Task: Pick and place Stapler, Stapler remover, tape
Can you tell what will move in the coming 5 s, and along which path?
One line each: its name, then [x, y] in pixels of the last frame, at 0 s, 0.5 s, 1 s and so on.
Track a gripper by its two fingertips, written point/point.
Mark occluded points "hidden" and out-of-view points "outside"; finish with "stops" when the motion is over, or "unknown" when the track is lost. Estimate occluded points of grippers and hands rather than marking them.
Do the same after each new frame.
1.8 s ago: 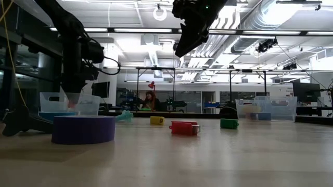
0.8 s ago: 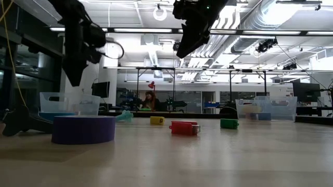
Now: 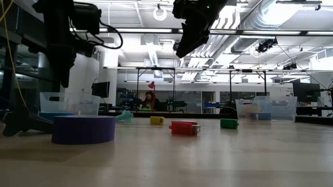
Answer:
small red staple remover: hidden hidden hidden hidden hidden [76, 82] [70, 82] [66, 92] [65, 98] hidden hidden
robot's left gripper: [66, 87]/[65, 87] [64, 104]/[63, 105] [68, 111]/[69, 113] [70, 118]/[71, 121] [70, 120]/[70, 121] [79, 89]/[79, 89] [69, 83]/[72, 84] [66, 93]/[69, 94] [64, 99]/[67, 100] [65, 93]/[72, 97] [95, 78]/[99, 79]

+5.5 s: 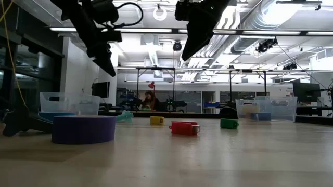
light teal stapler: [122, 117] [122, 117] [122, 117] [122, 117] [122, 117] [117, 115] [110, 113] [82, 84] [35, 59] hidden hidden
robot's left gripper: [114, 74]/[114, 76] [121, 93]/[119, 96] [126, 108]/[125, 110] [127, 111]/[127, 112] [127, 117]/[128, 118] [128, 117]/[129, 117] [123, 117]/[123, 116] [92, 88]/[90, 85] [59, 64]/[56, 59] outside outside

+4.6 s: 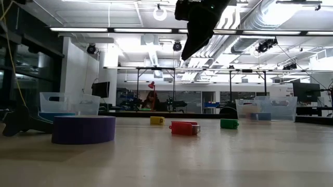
blue tape roll: [57, 118] [57, 118] [57, 118] [57, 118] [57, 118] [57, 118] [57, 118] [57, 118] [57, 118] [78, 79] [100, 40]
robot's left gripper: outside outside outside outside outside outside [48, 66]/[10, 62] [56, 96]/[22, 96] [52, 118]/[16, 120] [35, 124]/[26, 124] [83, 78]/[79, 78]

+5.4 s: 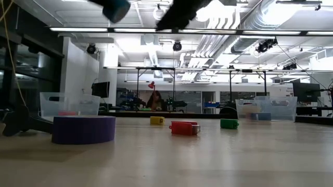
blue tape roll: [117, 9] hidden hidden hidden hidden [149, 26] [182, 60] [208, 72] [230, 75] [252, 94] [263, 100]
robot's left gripper: [116, 12]/[114, 12] outside outside outside outside outside [115, 6]/[118, 10] [128, 36]/[126, 40] [128, 44]/[124, 47] stops
robot's right gripper: [158, 26]/[157, 31] outside outside outside outside [154, 26]/[155, 26] [187, 61]/[188, 61] [217, 70]/[218, 70] [239, 70]/[240, 70] [260, 90]/[261, 90] [270, 96]/[272, 96]

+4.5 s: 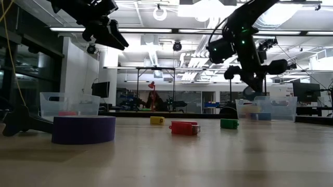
blue tape roll: [252, 94] [263, 100] [274, 110] [279, 112] stops
robot's left gripper: [128, 46]/[124, 49] [127, 46]/[123, 49] [127, 46]/[123, 49] [127, 46]/[123, 50] [126, 47]/[122, 50] [127, 47]/[122, 50] [124, 51]/[119, 52] stops
robot's right gripper: [260, 90]/[261, 90] [270, 96]/[272, 96] [268, 97]/[274, 96] [258, 93]/[266, 92] [209, 84]/[215, 84] [187, 81]/[192, 82] [201, 89]/[209, 92] [224, 100]/[236, 102] [234, 109]/[243, 110] [249, 122]/[258, 123] [232, 122]/[243, 124]

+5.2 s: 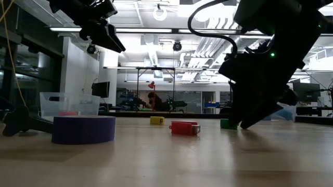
green mini stapler: [229, 124] [229, 124] [229, 124] [230, 124] [216, 109] [181, 70] [163, 24] hidden hidden hidden hidden
robot's left gripper: [124, 50]/[121, 51] [125, 49]/[121, 51] [125, 49]/[121, 51] [125, 49]/[121, 51] [126, 47]/[121, 48] [135, 25]/[128, 21] [141, 6]/outside outside outside outside outside
robot's right gripper: [231, 131]/[242, 132] [226, 133]/[239, 134] [231, 134]/[239, 135] [234, 134]/[237, 135] [224, 120]/[227, 120] [174, 69]/[176, 71] [159, 21]/[160, 24] outside outside outside outside

